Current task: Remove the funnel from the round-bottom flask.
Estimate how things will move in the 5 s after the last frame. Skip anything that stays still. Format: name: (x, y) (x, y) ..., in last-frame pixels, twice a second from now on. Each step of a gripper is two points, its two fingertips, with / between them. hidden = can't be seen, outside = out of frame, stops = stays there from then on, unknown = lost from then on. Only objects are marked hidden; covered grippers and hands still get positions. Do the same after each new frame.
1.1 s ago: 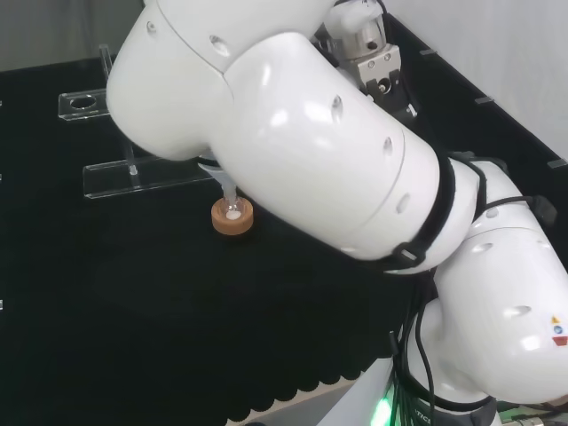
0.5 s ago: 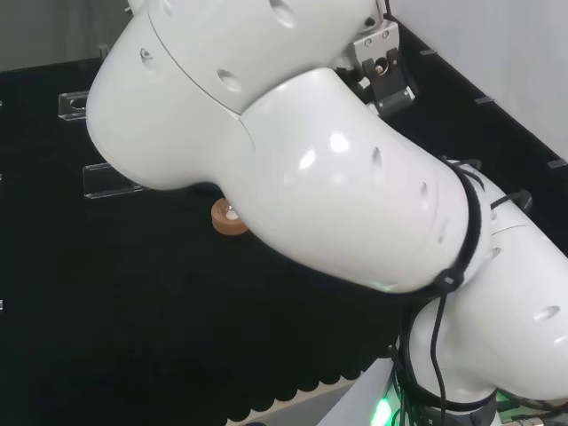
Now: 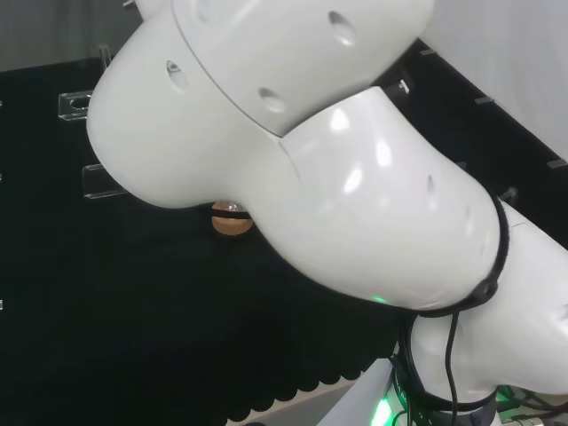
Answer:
robot gripper: (390, 129)/(357, 122) (364, 129)/(330, 122) (332, 133)/(298, 126) (300, 138)/(266, 130) (275, 146)/(241, 137) (258, 155)/(224, 146) (246, 166)/(212, 156) (240, 170)/(207, 160) (238, 170)/(205, 160) (235, 170)/(203, 160) (231, 169)/(206, 161)

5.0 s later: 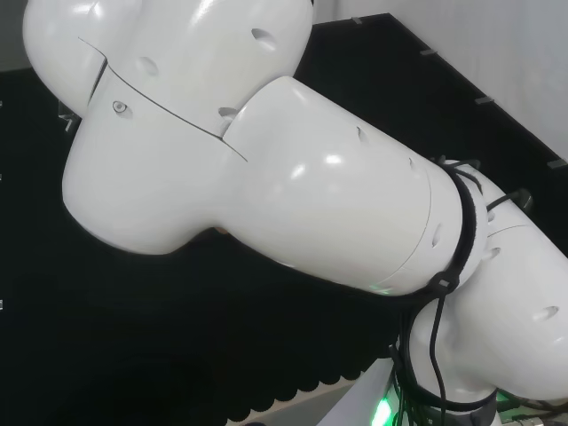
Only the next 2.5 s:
robot gripper: (231, 169)/(206, 161) (223, 168)/(214, 163) (220, 162)/(211, 158) (218, 143)/(209, 138) (219, 124)/(210, 120) (220, 111)/(211, 106)

